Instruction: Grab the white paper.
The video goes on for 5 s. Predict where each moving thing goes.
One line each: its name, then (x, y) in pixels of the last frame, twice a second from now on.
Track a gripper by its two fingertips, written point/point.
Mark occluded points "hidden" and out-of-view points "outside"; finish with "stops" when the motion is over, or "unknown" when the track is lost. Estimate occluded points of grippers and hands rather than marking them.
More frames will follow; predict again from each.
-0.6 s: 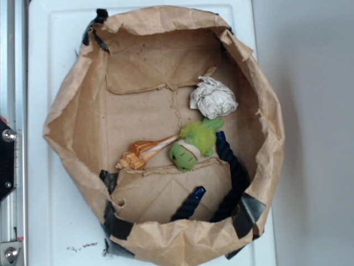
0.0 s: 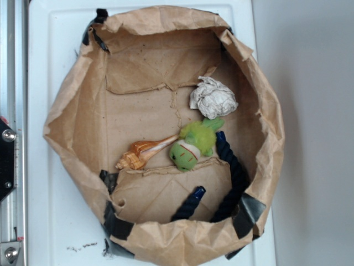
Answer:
black robot gripper: outside outside outside (142, 160)/(155, 96) (158, 154)/(172, 91) (191, 144)/(194, 83) (224, 133)/(214, 74) (198, 130)/(178, 73) (169, 128)/(143, 72) (180, 129)/(154, 70) (183, 150)/(161, 90)

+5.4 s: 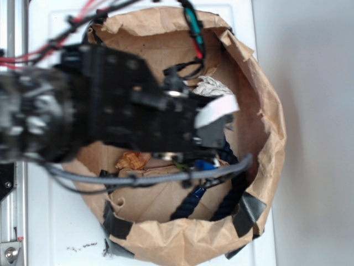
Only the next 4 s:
crumpled white paper: (213, 98) hidden hidden hidden (213, 95) (218, 93) (218, 91) (218, 90) (220, 89)
green plush toy: (194, 144) (194, 143) (187, 139) stops
black robot gripper: (205, 151)/(189, 92) (219, 152)/(208, 92) (226, 144)/(220, 86) (229, 134)/(220, 77) (220, 119)/(209, 66) (226, 109)/(216, 71) (224, 104)/(218, 77) (225, 101)/(219, 76) (230, 98)/(222, 74)

